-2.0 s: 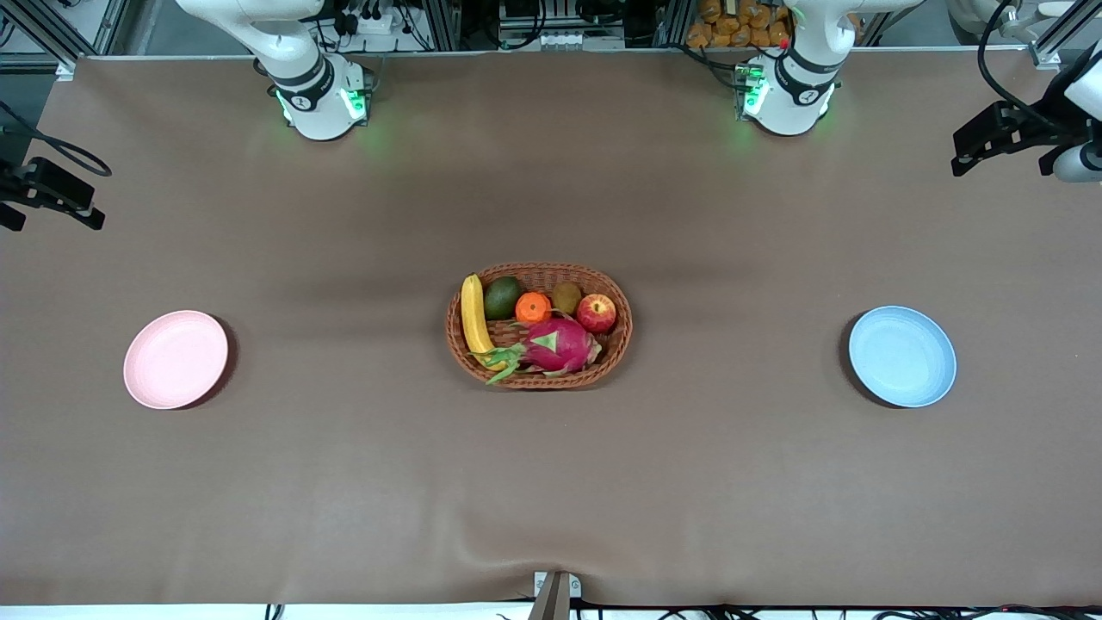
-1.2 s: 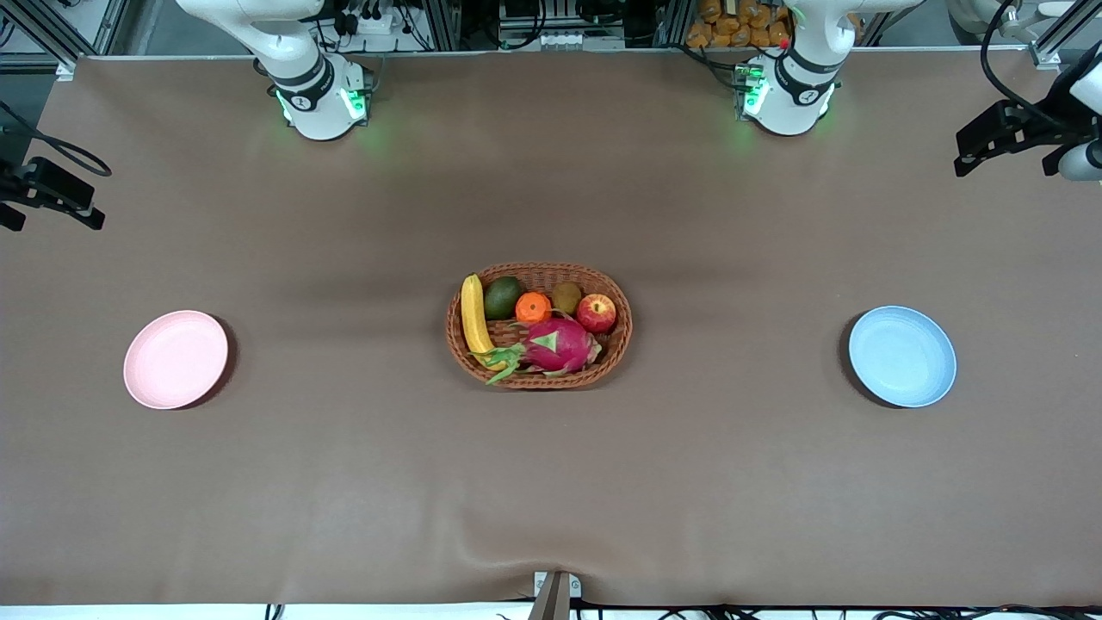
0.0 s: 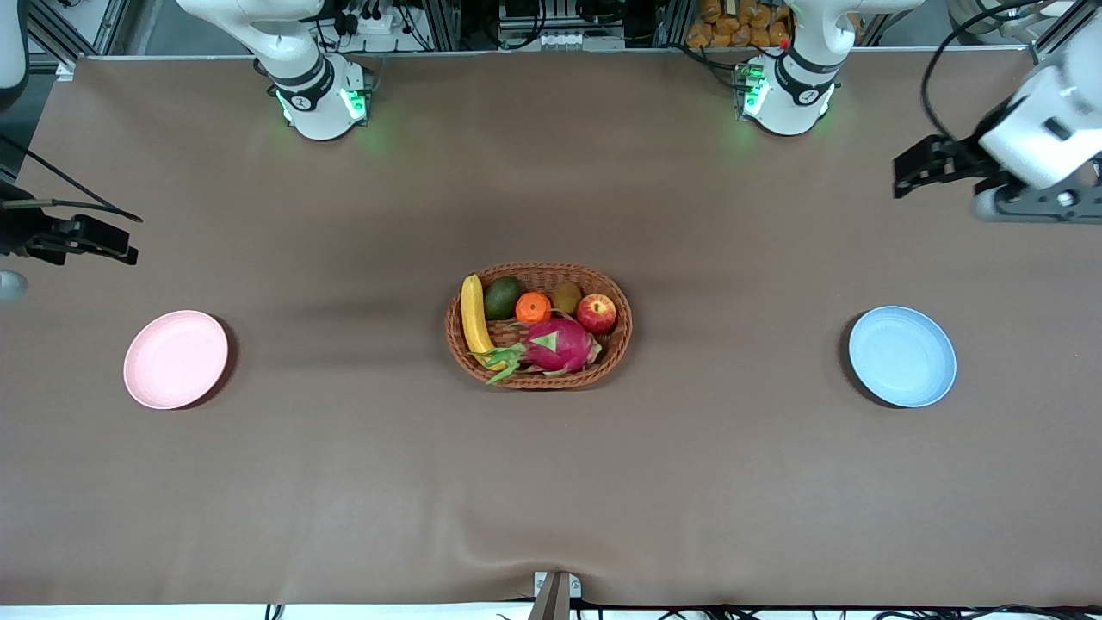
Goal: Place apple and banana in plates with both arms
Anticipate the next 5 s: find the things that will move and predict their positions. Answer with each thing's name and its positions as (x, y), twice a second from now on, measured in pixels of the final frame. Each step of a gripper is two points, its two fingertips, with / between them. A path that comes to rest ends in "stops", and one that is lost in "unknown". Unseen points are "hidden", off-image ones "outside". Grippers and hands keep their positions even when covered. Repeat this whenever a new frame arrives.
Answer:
robot's left gripper: (895, 193)/(968, 195) (790, 227)/(859, 227) (705, 261)/(768, 260) (619, 295)/(675, 296) (576, 295)/(626, 299) (569, 298)/(616, 305) (572, 303)/(618, 311) (573, 306)/(617, 317) (572, 309)/(615, 320) stops
robot's right gripper: (68, 257)/(134, 257) (120, 256)/(175, 251) (189, 282)/(238, 283) (275, 296)/(316, 305) (351, 320)/(391, 332) (397, 322)/(437, 340) (436, 314)/(470, 329) (443, 296)/(475, 312) (452, 289)/(482, 305) (462, 288)/(483, 299) (463, 284)/(479, 292)

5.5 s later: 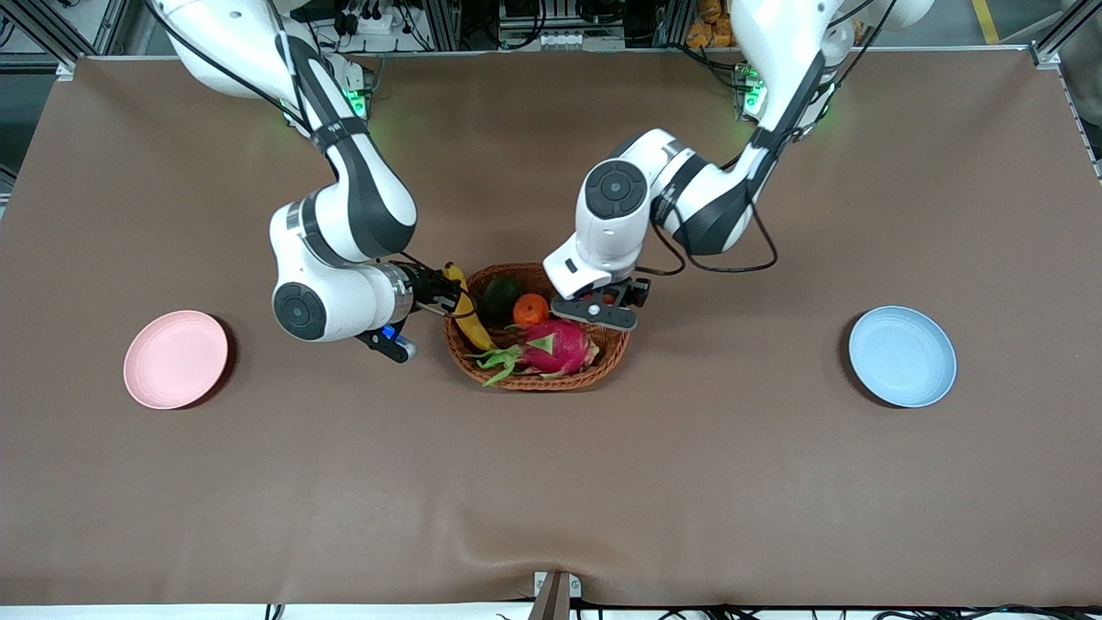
yellow banana: (468, 313) (445, 316) (392, 321) (310, 317) (246, 316) (202, 326) (177, 336) (173, 340) stops
red apple: (604, 296) (680, 302) (784, 311) (860, 324) (891, 337) (900, 348) stops
robot's left gripper: (581, 295)/(620, 304) (649, 297)/(694, 301) (770, 306)/(816, 313) (850, 314)/(892, 324) (881, 338)/(921, 350) (895, 350)/(935, 362) (894, 351)/(933, 364) (889, 351)/(927, 363) (906, 353)/(958, 372) (938, 331)/(1000, 357) (975, 319)/(1053, 342)
robot's right gripper: (442, 275)/(457, 283) (433, 270)/(449, 279) (357, 283)/(374, 290) (269, 286)/(287, 291) (187, 274)/(206, 278) (122, 288)/(139, 289) (130, 310)/(147, 310) (125, 313)/(141, 312) (125, 315)/(141, 314) (133, 317)/(152, 315) (117, 323)/(160, 320)

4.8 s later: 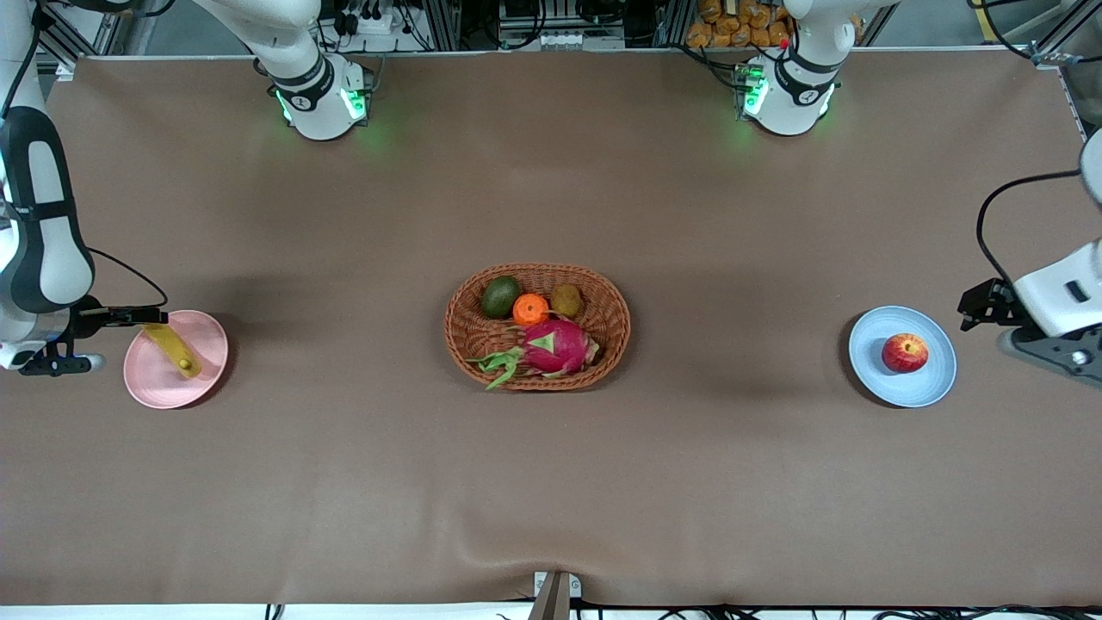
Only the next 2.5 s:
robot's left gripper: (967, 326)/(1040, 354) (978, 271)/(1064, 283) (962, 207)/(1044, 209) (952, 182)/(1031, 180) (939, 174)/(1014, 169) (946, 170)/(1021, 165)
robot's right gripper: (124, 320)/(163, 317) (67, 333)/(115, 327) (6, 339)/(66, 332) outside/(59, 268) (49, 220)/(119, 232) (55, 218)/(124, 230)

